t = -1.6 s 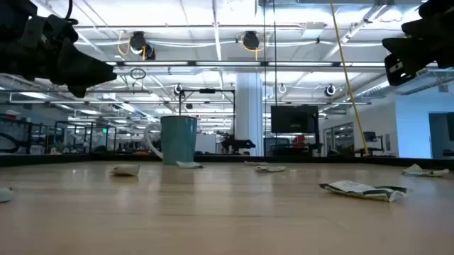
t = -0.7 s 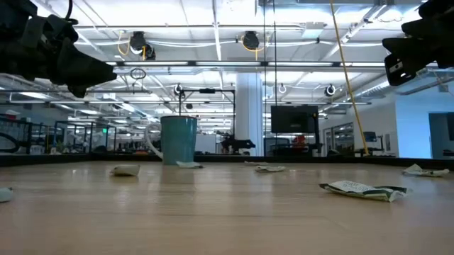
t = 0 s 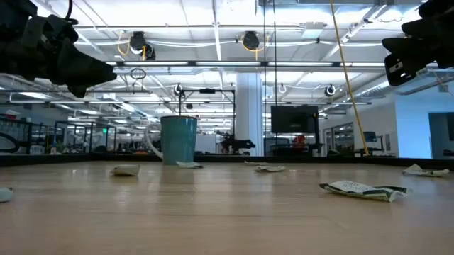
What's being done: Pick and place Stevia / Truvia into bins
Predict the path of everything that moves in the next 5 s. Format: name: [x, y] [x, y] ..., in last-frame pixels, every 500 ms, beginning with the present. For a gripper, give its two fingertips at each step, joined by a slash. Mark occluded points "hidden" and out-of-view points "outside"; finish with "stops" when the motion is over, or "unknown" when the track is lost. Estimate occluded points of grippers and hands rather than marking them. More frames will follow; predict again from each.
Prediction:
robot's left gripper: [115, 77]/[111, 70] [115, 77]/[111, 70] [115, 77]/[111, 70] [116, 78]/[113, 72] [117, 72]/[114, 66] [118, 66]/[116, 60] [119, 62]/[117, 55] [129, 36]/[130, 28] [154, 66]/[159, 64] [158, 59]/[163, 57] [157, 65]/[162, 62]
robot's right gripper: [398, 41]/[383, 53] [398, 41]/[382, 53] [398, 41]/[383, 53] [398, 41]/[382, 53] [398, 41]/[382, 53] [395, 3]/[379, 16] [352, 33]/[352, 36] [304, 59]/[307, 61] [273, 122]/[275, 122] [258, 158]/[260, 158] [265, 164]/[265, 164]

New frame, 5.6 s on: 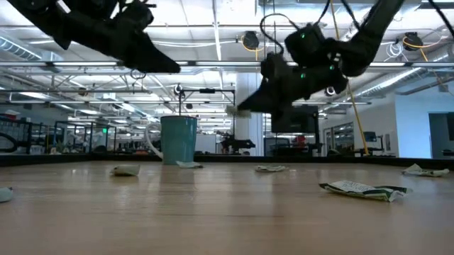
small white sweetener packet: [238, 112] [240, 99] [238, 94] [235, 90] [233, 91] [125, 69] [2, 21] hidden hidden hidden hidden
robot's left gripper: [180, 70]/[179, 68] [204, 74]/[202, 74] [230, 79]/[228, 80] [234, 85]/[232, 87] [233, 88]/[233, 88] [151, 74]/[151, 74] outside outside outside outside outside
robot's right gripper: [242, 107]/[242, 107] [244, 92]/[244, 92] [242, 87]/[242, 87] [240, 81]/[240, 81] [238, 80]/[238, 86] [239, 77]/[237, 88] [234, 55]/[232, 63] [234, 59]/[232, 66] [234, 61]/[232, 68] [236, 69]/[234, 76] [236, 69]/[234, 76]

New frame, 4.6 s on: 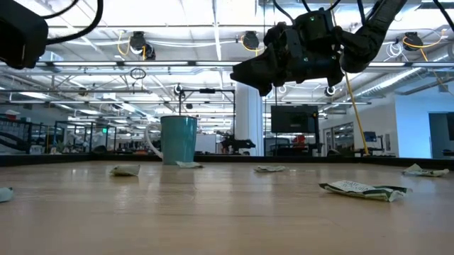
white and green sweetener packet: [270, 169] [270, 169] [270, 169] [270, 169] [268, 164] [255, 143] [242, 121] [237, 112] [234, 106] [229, 102] [226, 164]
robot's left gripper: outside outside [144, 41]/[143, 39] [180, 69]/[181, 69] [188, 64]/[189, 63] [187, 67]/[188, 67] [184, 89]/[185, 89] [216, 92]/[218, 89] [230, 99]/[233, 93] [230, 99]/[232, 95] [230, 100]/[231, 97]
robot's right gripper: [236, 69]/[234, 76] [236, 69]/[234, 76] [258, 113]/[252, 117] [280, 152]/[280, 153] [280, 150]/[280, 152] [277, 166]/[278, 166] [251, 125]/[251, 125] [246, 111]/[246, 111] [244, 105]/[244, 105] [240, 96]/[240, 96] [239, 93]/[240, 91]

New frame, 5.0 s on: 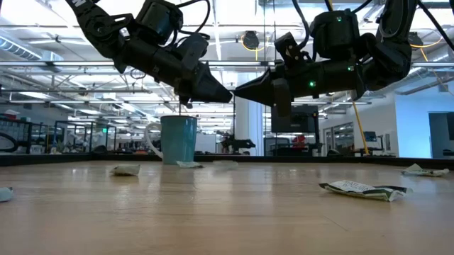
white and green sweetener packet: [189, 165] [189, 165] [189, 165] [188, 164] [174, 134] hidden hidden hidden hidden hidden hidden
robot's left gripper: [230, 100]/[231, 97] [220, 117]/[220, 116] [184, 155]/[191, 154] [187, 170]/[192, 169] [188, 137]/[188, 137] [10, 73]/[9, 73] outside outside [75, 28]/[68, 12] [118, 115]/[113, 113] [127, 146]/[120, 149]
robot's right gripper: [239, 93]/[240, 91] [239, 97]/[241, 95] [243, 108]/[246, 106] [244, 110]/[246, 108] [244, 111]/[247, 109] [244, 112]/[247, 110] [244, 112]/[247, 110] [241, 104]/[243, 103] [239, 126]/[240, 125] [230, 114]/[231, 114] [229, 109]/[229, 110]

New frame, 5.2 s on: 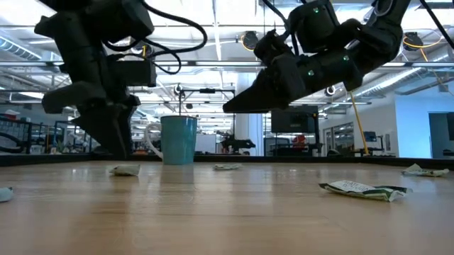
off-white sweetener packet: [126, 171] [126, 171] [126, 170] [116, 154] [106, 137] [70, 94] hidden hidden hidden hidden hidden
robot's left gripper: [130, 153]/[123, 157] [133, 159]/[125, 161] [130, 163]/[122, 166] [133, 170]/[126, 172] [131, 178]/[130, 179] [84, 114]/[84, 114] outside outside outside outside [16, 30]/outside
robot's right gripper: [229, 106]/[229, 108] [229, 103]/[229, 107] [229, 103]/[229, 107] [229, 103]/[229, 107] [233, 112]/[233, 116] [236, 118]/[236, 122] [236, 118]/[236, 122] [236, 118]/[236, 122] [236, 118]/[236, 122] [236, 118]/[236, 122] [233, 112]/[233, 116]

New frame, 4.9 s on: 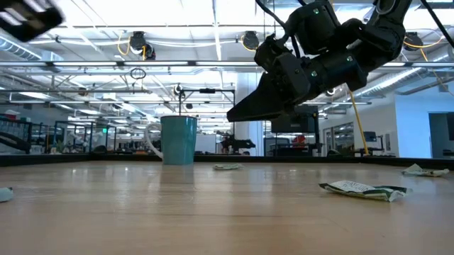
pale green sweetener packet: [2, 195] [32, 191] [62, 188] [86, 185] [91, 184] [102, 165] [87, 101] hidden hidden hidden hidden
robot's left gripper: outside [25, 106]/outside [31, 191]/outside [124, 165]/[111, 168] [121, 165]/[108, 167] [120, 180]/[118, 181] [76, 67]/[75, 66] outside outside outside [99, 21]/[96, 18]
robot's right gripper: [233, 113]/[233, 116] [233, 112]/[233, 115] [233, 111]/[233, 115] [233, 112]/[233, 115] [233, 112]/[233, 115] [233, 112]/[233, 116] [233, 113]/[233, 117] [235, 116]/[235, 119] [234, 115]/[234, 118] [236, 100]/[236, 104] [314, 104]/[313, 106]

